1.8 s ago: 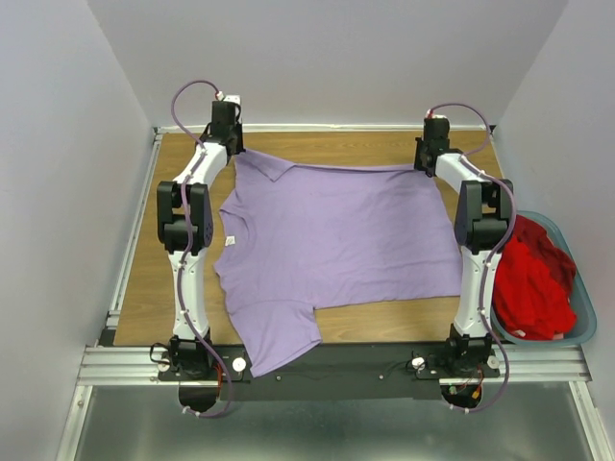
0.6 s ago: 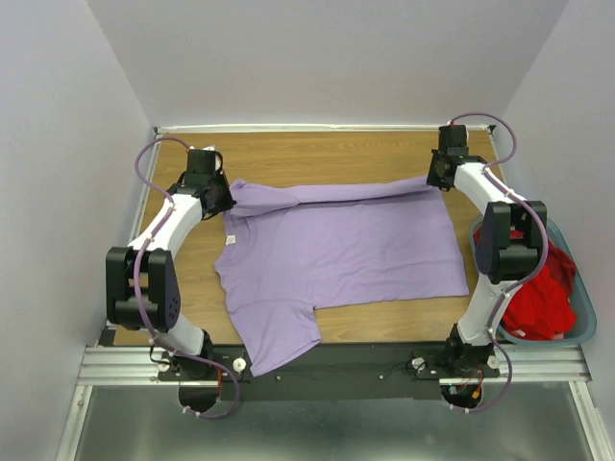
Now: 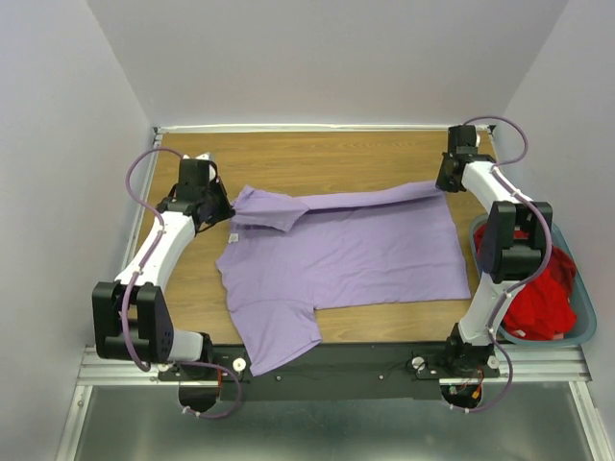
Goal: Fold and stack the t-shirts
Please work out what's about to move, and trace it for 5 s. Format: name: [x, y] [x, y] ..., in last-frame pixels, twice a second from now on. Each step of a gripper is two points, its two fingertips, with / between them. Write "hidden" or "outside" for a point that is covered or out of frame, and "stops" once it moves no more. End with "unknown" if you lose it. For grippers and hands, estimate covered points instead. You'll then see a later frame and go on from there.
robot's left gripper: [233, 212]/[233, 212] [242, 244]/[242, 244] [252, 241]/[252, 241] [255, 227]/[255, 227] [274, 239]/[274, 239] [281, 240]/[281, 240] [273, 197]/[273, 197] [270, 193]/[270, 193] stops
robot's right gripper: [446, 189]/[446, 189] [442, 205]/[442, 205] [437, 204]/[444, 207] [433, 188]/[448, 193] [365, 206]/[378, 208] [341, 214]/[353, 213] [312, 232]/[322, 226] [285, 231]/[291, 226] [283, 230]/[289, 225] [287, 226]/[287, 226] [289, 226]/[289, 226]

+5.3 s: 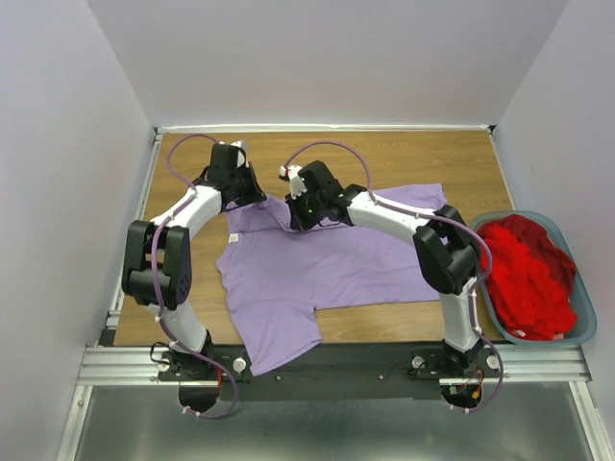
lavender t-shirt: [331, 262] [331, 262] [331, 262] [331, 262] [331, 262] [330, 261] [329, 260] [321, 239] [319, 236] stops
robot's left gripper: [265, 197]/[265, 197] [261, 232]/[261, 232] [254, 249]/[254, 249] [254, 267]/[254, 267] [232, 243]/[251, 233] [227, 209]/[239, 204] [230, 203]/[230, 203] [222, 182]/[222, 182] [198, 168]/[219, 160] [216, 202]/[238, 195] [216, 211]/[238, 205]
robot's right gripper: [291, 227]/[291, 227] [302, 250]/[302, 250] [305, 252]/[305, 252] [307, 256]/[307, 256] [329, 230]/[339, 223] [413, 181]/[422, 184] [429, 189]/[435, 192] [431, 177]/[436, 180] [437, 173]/[444, 177] [429, 186]/[434, 190] [429, 190]/[430, 191]

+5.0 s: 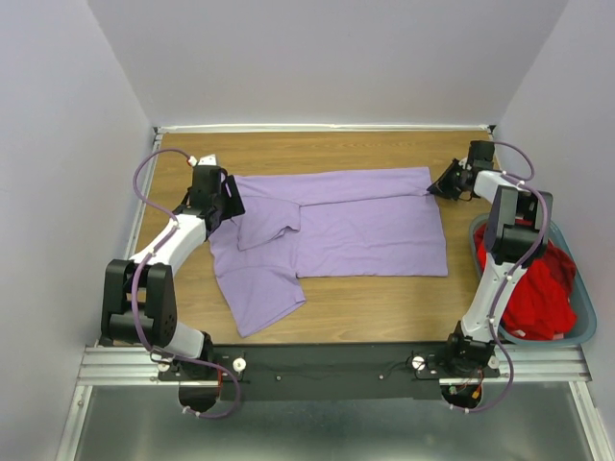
lavender t-shirt: [317, 235] [317, 235] [317, 235] [317, 235] [317, 235] [321, 221] stops
robot's left gripper: [216, 211]/[238, 205] [215, 210]/[238, 205] [215, 214]/[238, 208] [226, 184]/[239, 181] [227, 185]/[235, 182] [228, 172]/[242, 168] [213, 153]/[236, 145] [219, 229]/[242, 223] stops
robot's right gripper: [429, 190]/[430, 191] [433, 191]/[433, 191] [440, 192]/[442, 194] [420, 170]/[423, 173] [412, 172]/[416, 176] [418, 155]/[424, 161] [391, 143]/[399, 148] [310, 204]/[317, 207] [306, 212]/[312, 215] [302, 210]/[308, 213] [301, 214]/[303, 215]

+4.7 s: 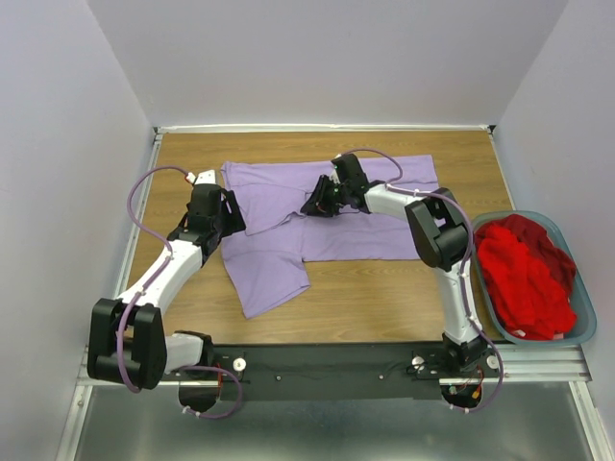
lavender t-shirt: [321, 221] [321, 221] [321, 221] [321, 221] [321, 221] [323, 222] [323, 222] [318, 220] [313, 219] [307, 219] [303, 218]
robot's left gripper: [217, 225]/[240, 219] [217, 225]/[240, 219] [220, 227]/[240, 222] [238, 232]/[251, 229] [238, 230]/[251, 227] [237, 232]/[250, 228] [228, 234]/[240, 230] [219, 228]/[226, 224] [200, 226]/[208, 222] [185, 221]/[200, 211] [190, 255]/[202, 248]
robot's right gripper: [301, 211]/[306, 214] [301, 214]/[302, 214] [307, 215]/[307, 215] [307, 214]/[307, 214] [313, 211]/[313, 211] [314, 210]/[321, 212] [366, 202]/[377, 204] [382, 213]/[393, 214] [373, 198]/[384, 199] [381, 195]/[396, 196] [393, 223]/[409, 225]

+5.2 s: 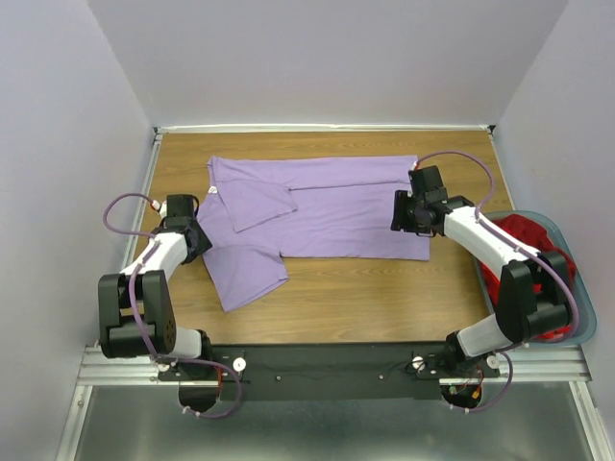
lavender t-shirt: [303, 218] [303, 218] [303, 218] [303, 218] [303, 218] [303, 218] [303, 218] [303, 219] [304, 221] [308, 208] [310, 200]
robot's left gripper: [190, 256]/[203, 248] [194, 253]/[203, 249] [203, 248]/[203, 248] [204, 249]/[204, 249] [204, 249]/[204, 249] [204, 249]/[204, 249] [204, 249]/[204, 249] [203, 248]/[203, 248] [202, 245]/[202, 245] [204, 211]/[204, 211] [206, 202]/[206, 202]
robot's right gripper: [393, 227]/[409, 228] [395, 229]/[411, 231] [403, 234]/[423, 237] [422, 251]/[438, 256] [421, 258]/[433, 262] [421, 254]/[433, 259] [422, 254]/[433, 259] [429, 257]/[429, 257] [434, 252]/[434, 252] [433, 225]/[433, 225] [434, 209]/[434, 209]

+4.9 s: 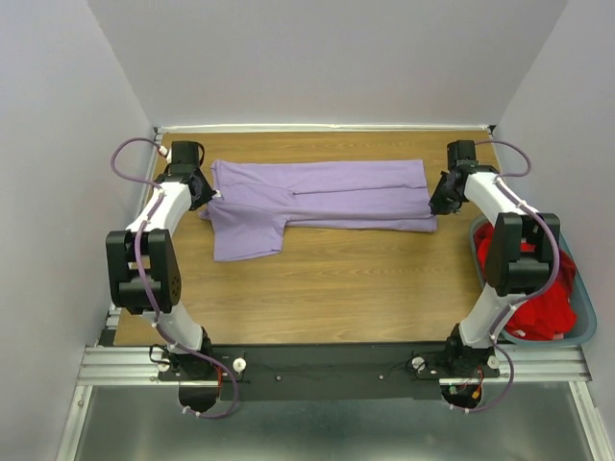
robot's left gripper: [205, 200]/[205, 200] [207, 203]/[207, 203] [207, 201]/[207, 201] [210, 202]/[210, 202] [196, 199]/[215, 188] [227, 230]/[248, 225] [241, 248]/[252, 246] [247, 226]/[247, 226] [252, 163]/[252, 163] [241, 158]/[264, 157] [198, 175]/[218, 166]
robot's right gripper: [435, 213]/[435, 213] [432, 206]/[432, 206] [432, 201]/[432, 201] [428, 207]/[428, 207] [424, 195]/[438, 202] [418, 200]/[442, 212] [410, 214]/[435, 226] [409, 215]/[434, 226] [408, 215]/[432, 226] [402, 218]/[425, 228] [402, 204]/[419, 215]

